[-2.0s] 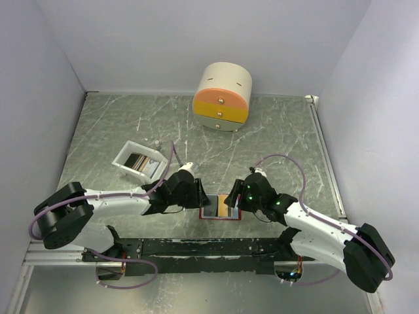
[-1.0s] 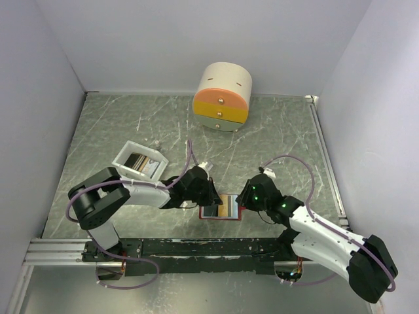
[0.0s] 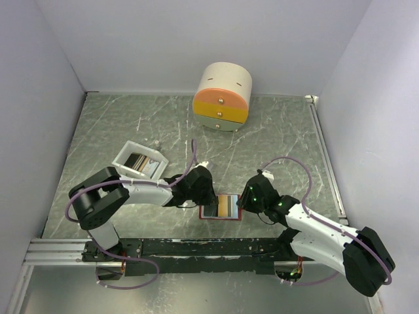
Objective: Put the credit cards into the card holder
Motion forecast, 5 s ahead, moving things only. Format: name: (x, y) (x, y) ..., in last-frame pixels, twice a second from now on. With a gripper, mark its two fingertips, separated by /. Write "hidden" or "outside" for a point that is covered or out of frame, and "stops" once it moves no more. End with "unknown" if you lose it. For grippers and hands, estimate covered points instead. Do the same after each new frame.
robot's left gripper: (218, 202)/(218, 202) (221, 202)/(221, 202) (225, 203)/(225, 203) (222, 200)/(222, 200) (218, 202)/(218, 202) (217, 198)/(217, 198) (220, 200)/(220, 200) (221, 202)/(221, 202) (221, 198)/(221, 198) (202, 199)/(202, 199) (199, 203)/(199, 203)
robot's right gripper: (237, 202)/(243, 204) (237, 202)/(243, 204) (236, 203)/(242, 204) (234, 201)/(241, 204) (235, 203)/(241, 204) (237, 203)/(243, 205) (237, 203)/(243, 205) (237, 203)/(242, 205) (234, 201)/(241, 203) (231, 201)/(238, 203) (229, 201)/(237, 203)

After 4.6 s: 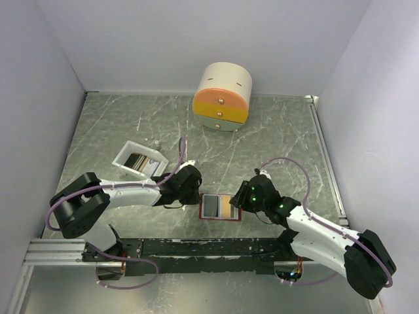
gold credit card: (228, 207) (222, 207) (217, 207) (220, 208) (225, 209) (225, 209) (226, 209) stops
robot's left gripper: (200, 200)/(200, 200) (199, 202)/(199, 202) (200, 203)/(200, 203) (199, 202)/(199, 202) (214, 202)/(214, 202) (218, 206)/(218, 206) (220, 207)/(220, 207) (223, 208)/(223, 208) stops
robot's right gripper: (231, 201)/(238, 204) (228, 201)/(236, 203) (218, 200)/(225, 203) (215, 198)/(221, 201) (229, 197)/(238, 200) (233, 204)/(242, 207) (230, 204)/(238, 207) (230, 203)/(238, 206) (232, 203)/(242, 206) (232, 202)/(241, 205) (229, 202)/(238, 206)

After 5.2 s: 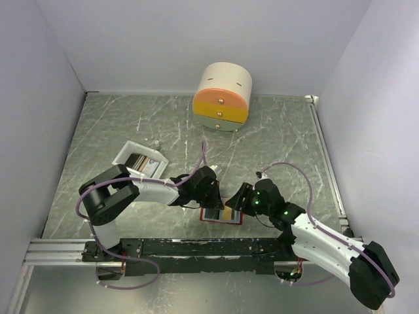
gold credit card: (229, 210) (226, 209) (219, 209) (213, 209) stops
robot's left gripper: (224, 209)/(224, 209) (216, 189)/(216, 189) (177, 166)/(179, 165) (141, 158)/(148, 158) (133, 161)/(143, 165) (134, 159)/(146, 165) (135, 155)/(148, 160) (133, 156)/(146, 160) (136, 156)/(148, 161) (131, 153)/(140, 156) (130, 152)/(138, 155)
robot's right gripper: (226, 203)/(235, 207) (222, 204)/(230, 207) (213, 198)/(220, 201) (211, 196)/(219, 198) (214, 193)/(223, 194) (210, 183)/(217, 186) (176, 161)/(184, 168) (160, 164)/(168, 171) (157, 166)/(162, 169) (160, 166)/(165, 170) (162, 167)/(166, 170)

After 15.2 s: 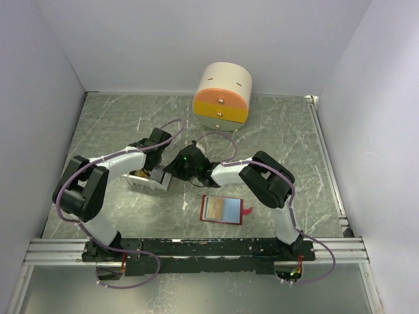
black credit card: hidden hidden hidden (145, 164) (141, 163) (139, 160) (169, 156) (183, 164) (188, 168) (189, 171) (190, 171)
robot's left gripper: (132, 159)/(136, 161) (133, 159)/(134, 159) (134, 157)/(134, 157) (134, 155)/(134, 155) (133, 156)/(133, 156) (137, 147)/(137, 147) (166, 149)/(166, 149) (181, 157)/(181, 157) (184, 159)/(184, 159) (183, 160)/(188, 161) (187, 163)/(187, 163)
robot's right gripper: (166, 170)/(171, 173) (166, 171)/(171, 174) (165, 171)/(171, 174) (166, 171)/(174, 175) (168, 162)/(177, 165) (173, 163)/(181, 163) (181, 166)/(188, 165) (188, 166)/(189, 166) (194, 173)/(194, 173) (196, 175)/(196, 175) (196, 178)/(196, 178)

